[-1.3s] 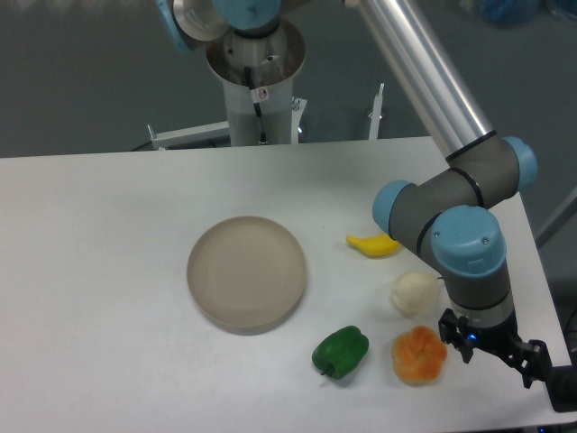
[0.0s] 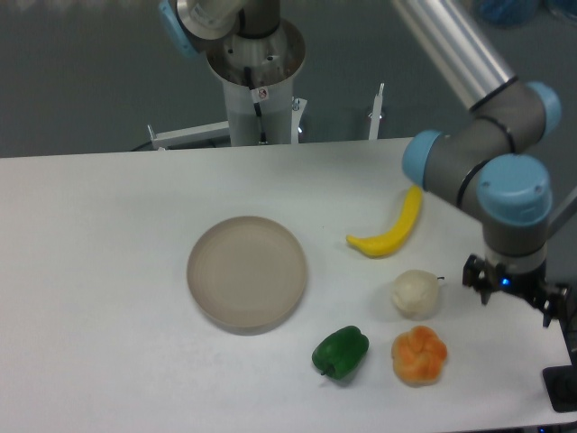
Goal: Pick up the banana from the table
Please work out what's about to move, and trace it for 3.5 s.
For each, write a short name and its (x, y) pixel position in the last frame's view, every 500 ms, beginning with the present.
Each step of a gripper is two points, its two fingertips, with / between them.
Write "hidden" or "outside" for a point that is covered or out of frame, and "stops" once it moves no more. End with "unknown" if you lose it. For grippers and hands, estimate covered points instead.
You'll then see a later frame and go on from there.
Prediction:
yellow banana: (394, 231) (394, 231) (394, 231) (394, 231) (394, 231) (394, 231) (409, 235) (423, 239)
gripper: (547, 325)/(489, 306) (500, 247)/(453, 220) (444, 228)/(402, 206) (422, 231)/(383, 209) (424, 236)/(384, 215) (418, 236)/(385, 218) (413, 233)/(398, 225) (442, 235)/(424, 227)

